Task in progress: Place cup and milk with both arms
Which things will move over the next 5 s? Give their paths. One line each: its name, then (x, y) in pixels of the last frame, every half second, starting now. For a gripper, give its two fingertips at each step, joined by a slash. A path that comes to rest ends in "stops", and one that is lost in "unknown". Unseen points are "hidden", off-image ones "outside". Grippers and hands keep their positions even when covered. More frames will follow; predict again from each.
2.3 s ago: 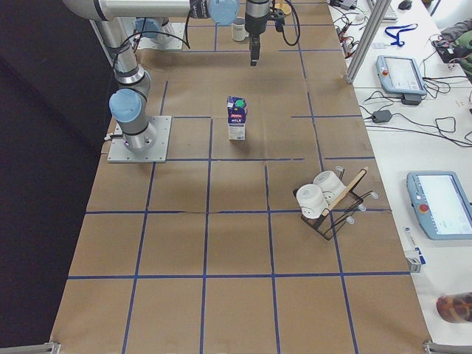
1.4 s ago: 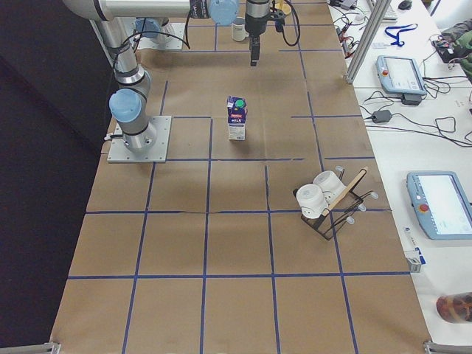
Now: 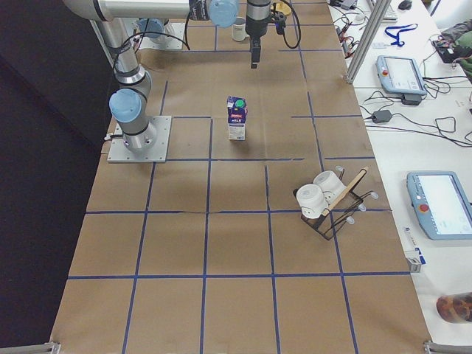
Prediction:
white mug: (240, 29) (240, 29) (240, 29) (240, 29) (240, 29) (240, 29) (242, 26) hidden hidden (283, 54) (284, 58)
robot's left gripper: outside outside/(245, 5) (242, 8)/(242, 16) (242, 15)/(242, 23) (241, 16)/(241, 24) (237, 19)/(238, 24) (239, 19)/(239, 19) (257, 15)/(257, 15) (277, 28)/(277, 28) (281, 42)/(281, 43) (285, 51)/(285, 51)

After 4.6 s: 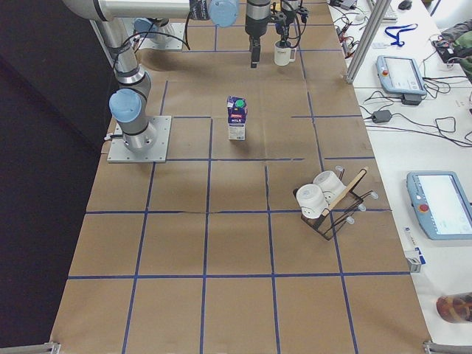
white mug: (283, 54) (285, 59) (286, 65) stops
robot's left gripper: (281, 45)/(281, 45) (286, 52)/(286, 53) (285, 57)/(285, 57) (283, 54)/(283, 58) (275, 21)/(275, 30) outside outside stops
robot's right gripper: (252, 52)/(253, 67) (252, 52)/(253, 67) (252, 52)/(253, 67) (252, 52)/(253, 67) (252, 53)/(253, 68) (244, 66)/(245, 82) (238, 81)/(238, 97) (240, 87)/(240, 103) (239, 95)/(239, 111) (236, 99)/(236, 115) (238, 101)/(238, 115)

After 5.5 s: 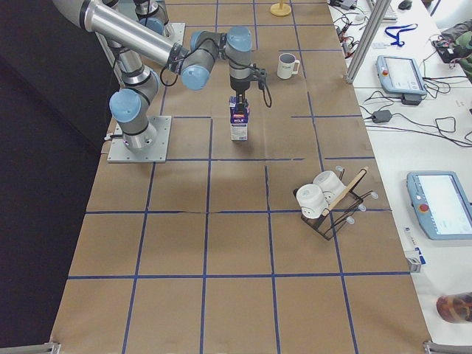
blue and white milk carton: (239, 118) (245, 113) (253, 104) (268, 86) (280, 72) (282, 67) (284, 69) stops
robot's right gripper: (241, 104)/(241, 114) (244, 102)/(244, 111) (254, 90)/(254, 99) (275, 73)/(277, 81) (284, 55)/(285, 62) (287, 53)/(287, 60) (290, 54)/(290, 61) (291, 55)/(291, 63) (293, 51)/(293, 63) (282, 45)/(283, 57) (265, 47)/(266, 61)

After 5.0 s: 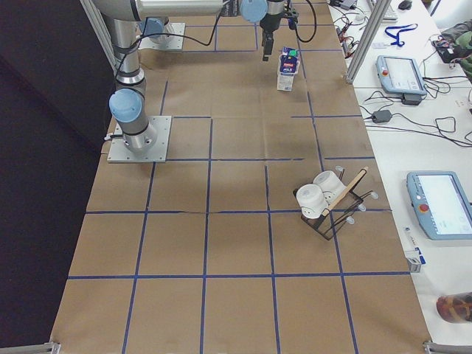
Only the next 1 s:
robot's right gripper: (264, 47)/(265, 61) (252, 52)/(252, 66) (250, 52)/(250, 66)

